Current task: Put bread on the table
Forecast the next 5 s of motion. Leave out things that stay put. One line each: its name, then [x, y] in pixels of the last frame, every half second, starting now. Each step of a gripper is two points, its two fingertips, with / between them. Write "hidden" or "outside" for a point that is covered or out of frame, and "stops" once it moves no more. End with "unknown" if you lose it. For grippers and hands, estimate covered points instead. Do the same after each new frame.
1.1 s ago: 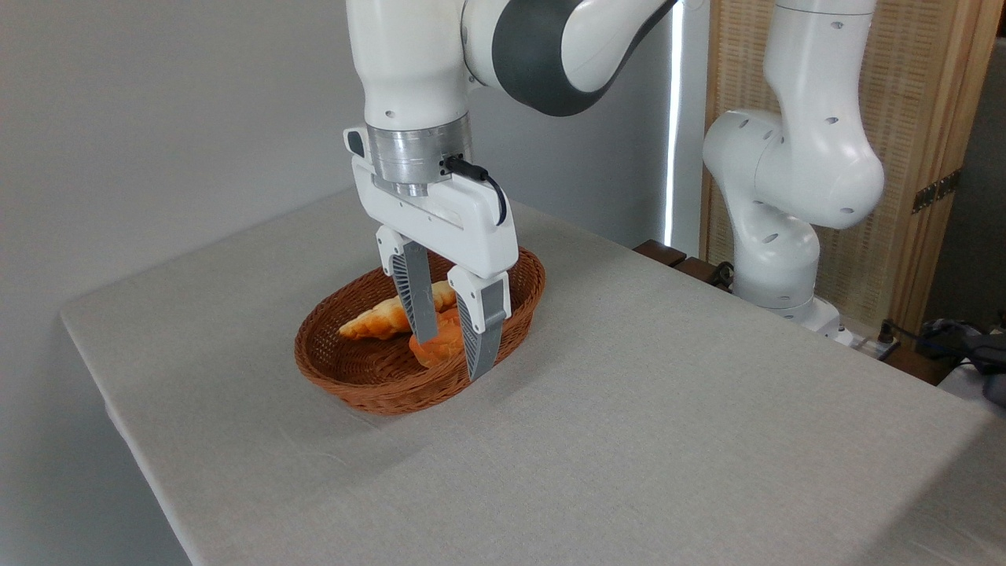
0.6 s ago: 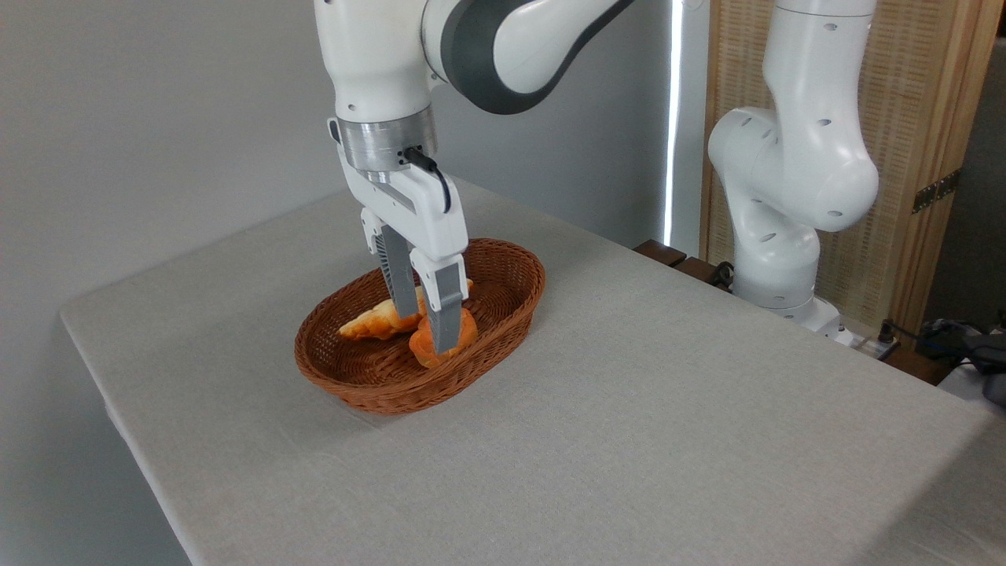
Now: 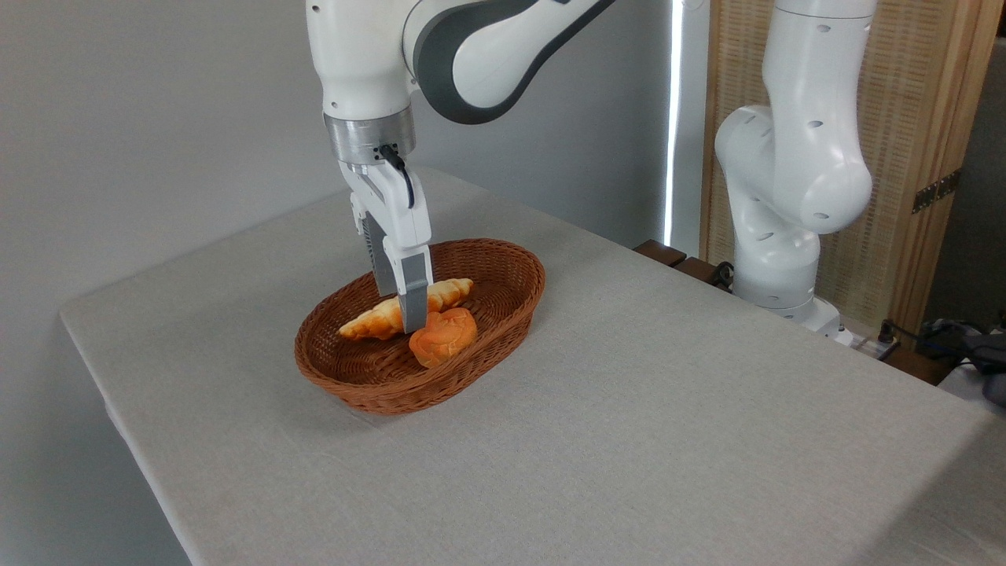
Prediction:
long golden croissant: [404, 311] [404, 311] [404, 310] [404, 310] [403, 312] [397, 300] [427, 318] [465, 344] [503, 371] [501, 385] [490, 396]
robot gripper: [387, 294]/[413, 330] [388, 298]/[411, 331] [389, 301]/[408, 332] [390, 305]/[406, 333] [390, 310]/[402, 328] [384, 297]/[396, 314] [411, 315]/[426, 334] [448, 342]/[465, 362] [485, 369]/[505, 391] [476, 362]/[502, 390] [456, 346]/[489, 382]

